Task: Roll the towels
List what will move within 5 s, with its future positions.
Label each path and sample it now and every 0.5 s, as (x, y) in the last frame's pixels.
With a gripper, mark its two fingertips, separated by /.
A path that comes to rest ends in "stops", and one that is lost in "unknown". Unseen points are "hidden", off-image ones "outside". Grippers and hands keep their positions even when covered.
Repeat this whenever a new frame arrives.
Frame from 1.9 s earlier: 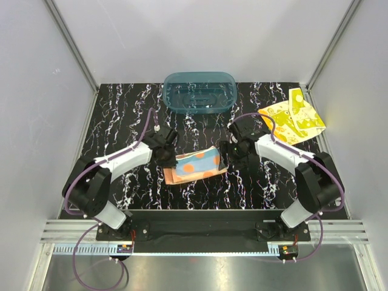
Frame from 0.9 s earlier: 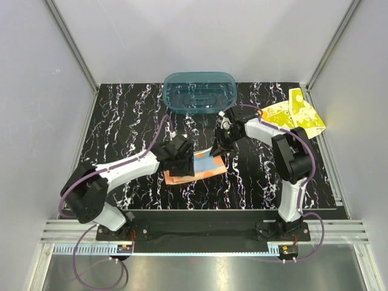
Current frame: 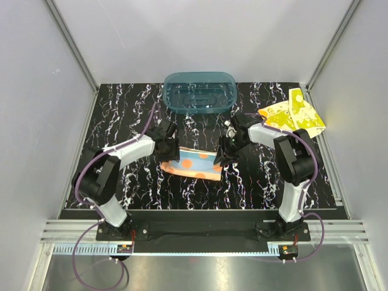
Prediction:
robot's left gripper: (168, 161)/(178, 160) (170, 155)/(182, 155) (165, 160)/(174, 159) (162, 139)/(172, 139) (196, 157)/(206, 162) (215, 179)/(223, 185) (213, 184)/(221, 189) (213, 182)/(221, 187) (210, 181)/(217, 186) (213, 182)/(216, 184) (207, 180)/(207, 180)
robot's right gripper: (215, 163)/(220, 165) (213, 148)/(217, 149) (217, 160)/(221, 161) (219, 154)/(230, 156) (243, 143)/(259, 149) (250, 142)/(266, 150) (249, 145)/(265, 153) (248, 145)/(263, 153) (246, 145)/(261, 153) (244, 145)/(259, 154) (231, 152)/(243, 161)

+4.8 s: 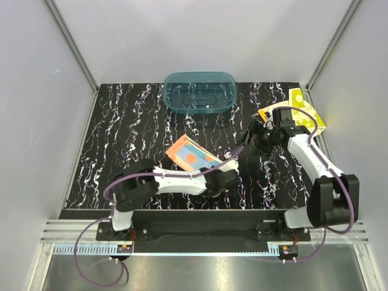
robot's left gripper: (210, 183)/(210, 183) (213, 180)/(213, 180) (206, 179)/(206, 179) (208, 180)/(208, 180) (214, 186)/(214, 186) (217, 182)/(217, 182) (208, 181)/(208, 181) (203, 180)/(203, 180) (202, 180)/(202, 180) (199, 180)/(201, 178) (195, 160)/(202, 160)
robot's right gripper: (237, 146)/(250, 154) (219, 161)/(229, 171) (218, 168)/(223, 172) (219, 161)/(219, 161) (224, 147)/(237, 152) (236, 138)/(248, 144) (226, 149)/(236, 153) (215, 164)/(216, 164) (210, 167)/(210, 167) stops

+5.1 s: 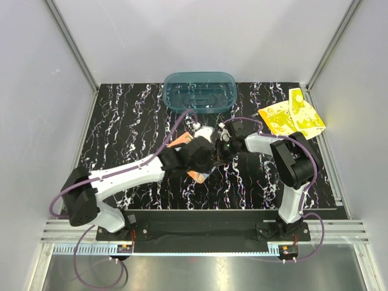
blue and orange polka-dot towel: (193, 158) (193, 158) (193, 158) (194, 156) (194, 155) (193, 155) (201, 160) stops
robot's left gripper: (204, 163)/(212, 165) (206, 176)/(212, 179) (202, 175)/(208, 178) (197, 175)/(205, 178) (193, 173)/(200, 177) (201, 177)/(201, 177) (217, 178)/(217, 178) (218, 182)/(218, 182) (215, 182)/(215, 182) (211, 182)/(215, 180) (208, 168)/(215, 169)
robot's right gripper: (210, 166)/(210, 166) (210, 166)/(210, 166) (210, 166)/(210, 166) (210, 166)/(210, 166) (208, 166)/(208, 166) (208, 164)/(208, 164) (216, 160)/(222, 161) (223, 160)/(234, 161) (218, 170)/(228, 173) (218, 171)/(218, 171) (220, 172)/(220, 172)

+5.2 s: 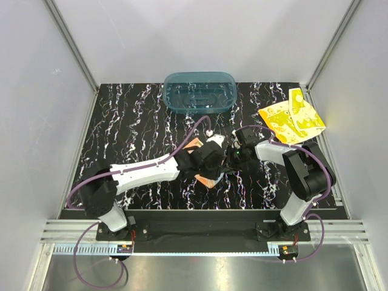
blue and orange polka-dot towel: (202, 162) (202, 163) (201, 163) (201, 163) (200, 163) (200, 163) (201, 164) (204, 169) (204, 173) (202, 172) (201, 172)
robot's left gripper: (214, 172)/(219, 174) (212, 178)/(216, 179) (214, 179)/(218, 182) (210, 180)/(216, 183) (205, 179)/(213, 184) (209, 179)/(212, 181) (210, 180)/(212, 182) (211, 189)/(213, 190) (212, 185)/(213, 185) (209, 188)/(211, 187) (208, 187)/(210, 186)
robot's right gripper: (220, 173)/(220, 173) (220, 173)/(221, 173) (220, 173)/(220, 173) (220, 173)/(220, 173) (218, 172)/(219, 172) (218, 170)/(218, 170) (217, 170)/(223, 171) (222, 168)/(229, 169) (225, 158)/(238, 160) (215, 170)/(225, 174) (211, 174)/(219, 177)

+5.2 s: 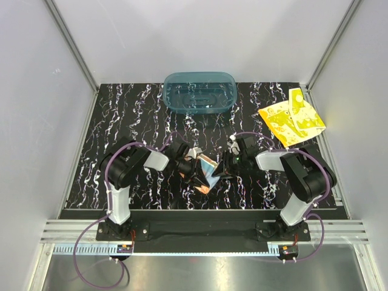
robot's left gripper: (208, 187)/(209, 186) (199, 181)/(207, 179) (207, 178)/(218, 183) (208, 187)/(217, 193) (206, 186)/(214, 191) (207, 184)/(211, 186) (206, 180)/(209, 181) (204, 182)/(206, 182) (202, 184)/(203, 183) (201, 183)/(203, 182) (195, 180)/(200, 178)
robot's right gripper: (213, 176)/(215, 177) (212, 176)/(214, 177) (214, 179)/(216, 179) (215, 179)/(217, 179) (214, 179)/(217, 179) (214, 174)/(225, 175) (221, 158)/(232, 161) (219, 169)/(229, 172) (209, 174)/(218, 178) (207, 175)/(209, 176) (209, 174)/(209, 174)

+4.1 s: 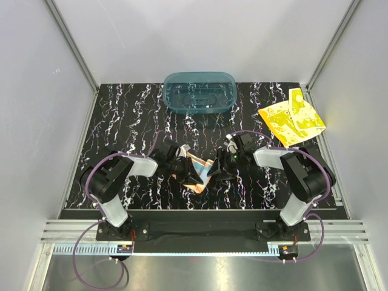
blue and orange polka-dot towel: (194, 172) (195, 173) (196, 174) (198, 175) (200, 175) (203, 175) (202, 174) (200, 175) (198, 176) stops
robot's left gripper: (201, 184)/(203, 182) (202, 183)/(203, 182) (192, 179)/(199, 178) (198, 176)/(207, 180) (203, 184)/(211, 189) (206, 186)/(210, 189) (208, 187)/(210, 188) (204, 189)/(207, 189) (200, 188)/(202, 187) (197, 189)/(199, 188) (196, 189)/(198, 188)
robot's right gripper: (208, 175)/(216, 179) (208, 175)/(208, 175) (210, 174)/(210, 174) (212, 177)/(212, 177) (213, 178)/(214, 179) (214, 178)/(215, 178) (209, 173)/(220, 175) (214, 148)/(226, 151) (212, 163)/(222, 167) (203, 177)/(212, 180) (203, 178)/(206, 180)

